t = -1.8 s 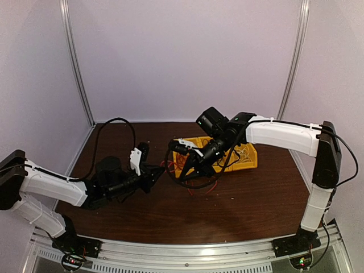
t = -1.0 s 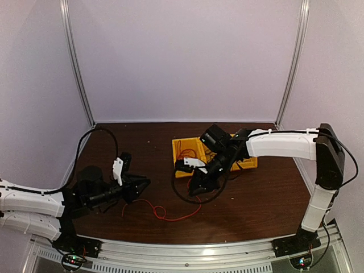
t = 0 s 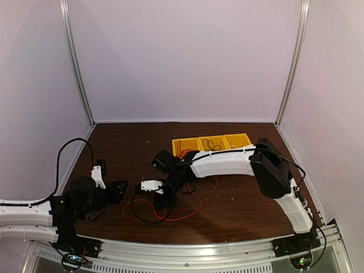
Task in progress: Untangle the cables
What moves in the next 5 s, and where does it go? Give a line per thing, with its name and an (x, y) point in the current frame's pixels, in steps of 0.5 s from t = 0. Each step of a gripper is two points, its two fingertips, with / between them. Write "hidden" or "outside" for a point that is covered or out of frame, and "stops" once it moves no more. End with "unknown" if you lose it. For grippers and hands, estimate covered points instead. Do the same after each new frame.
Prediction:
red cable: (173, 205) (172, 204) (171, 187) (172, 183) (173, 182) (172, 178) (172, 177) (175, 179) (174, 176) (174, 176) (178, 179)
robot's left gripper: (120, 182)/(127, 182) (120, 185)/(128, 185) (140, 180)/(148, 182) (148, 170)/(155, 171) (150, 169)/(154, 169) (153, 164)/(154, 164) (157, 159)/(158, 159) (163, 158)/(164, 158) (165, 160)/(165, 160) (169, 158)/(169, 158) (171, 161)/(171, 161)
robot's right gripper: (156, 210)/(156, 204) (158, 205)/(158, 205) (155, 173)/(155, 173) (153, 170)/(153, 170) (154, 167)/(154, 167) (154, 165)/(154, 165) (156, 170)/(158, 165) (156, 176)/(156, 173) (176, 155)/(178, 146) (172, 172)/(172, 164) (168, 175)/(166, 168)

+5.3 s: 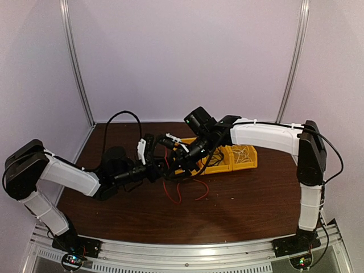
red cable: (181, 181) (184, 181) (185, 180) (188, 179) (192, 183) (194, 187) (197, 187) (199, 187) stops
robot's left gripper: (170, 159)/(173, 161) (173, 157)/(178, 159) (172, 157)/(176, 159) (169, 169)/(173, 171) (164, 173)/(170, 174) (172, 175)/(176, 177) (177, 179)/(181, 182) (193, 180)/(197, 182) (196, 181)/(196, 181) (194, 183)/(194, 184) (193, 182)/(193, 182)
robot's right gripper: (165, 179)/(163, 173) (167, 180)/(165, 175) (168, 172)/(166, 167) (168, 135)/(165, 126) (193, 174)/(194, 168) (196, 177)/(198, 171) (197, 179)/(199, 174) (197, 174)/(197, 174) (199, 175)/(200, 172) (199, 177)/(200, 172) (200, 177)/(200, 176)

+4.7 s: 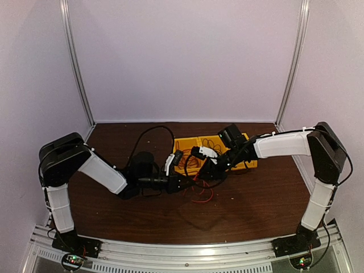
red cable: (199, 187) (202, 186) (200, 184) (182, 162) (189, 147) (184, 121) (182, 125) (182, 128) (183, 129) stops
robot's left gripper: (194, 183)/(194, 183) (189, 176)/(193, 178) (188, 166)/(194, 167) (149, 162)/(158, 160) (137, 166)/(146, 165) (130, 166)/(139, 164) (130, 169)/(139, 168) (154, 153)/(164, 151) (153, 154)/(162, 151) (152, 156)/(160, 153) (163, 144)/(164, 144)
robot's right gripper: (199, 177)/(199, 174) (202, 176)/(202, 176) (199, 174)/(199, 174) (210, 153)/(210, 153) (204, 103)/(204, 103) (200, 96)/(200, 96) (202, 101)/(202, 101) (206, 108)/(206, 107) stops

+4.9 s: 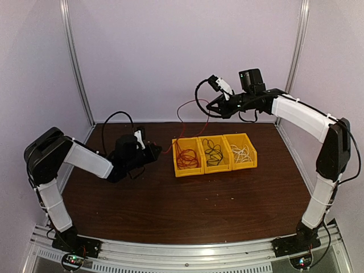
red cable: (184, 129) (187, 141) (187, 149) (185, 152) (185, 152) (185, 152) (185, 152) (186, 149) (189, 151) (190, 155) (191, 156)
robot's left gripper: (160, 148)/(161, 148) (180, 134)/(181, 134) (181, 148)/(181, 147) (172, 148)/(177, 146) (159, 148)/(166, 144) (168, 150)/(172, 143) (172, 145)/(173, 143) (174, 136)/(174, 136) (182, 140)/(182, 140) (179, 149)/(179, 149) (185, 151)/(185, 151)
robot's right gripper: (208, 107)/(208, 107) (205, 127)/(205, 127) (186, 153)/(186, 153) (188, 154)/(188, 154) (189, 155)/(189, 155) (189, 155)/(189, 155) (189, 155)/(189, 155) (189, 155)/(189, 155) (193, 155)/(197, 152) (205, 140)/(210, 135) (209, 154)/(213, 149)

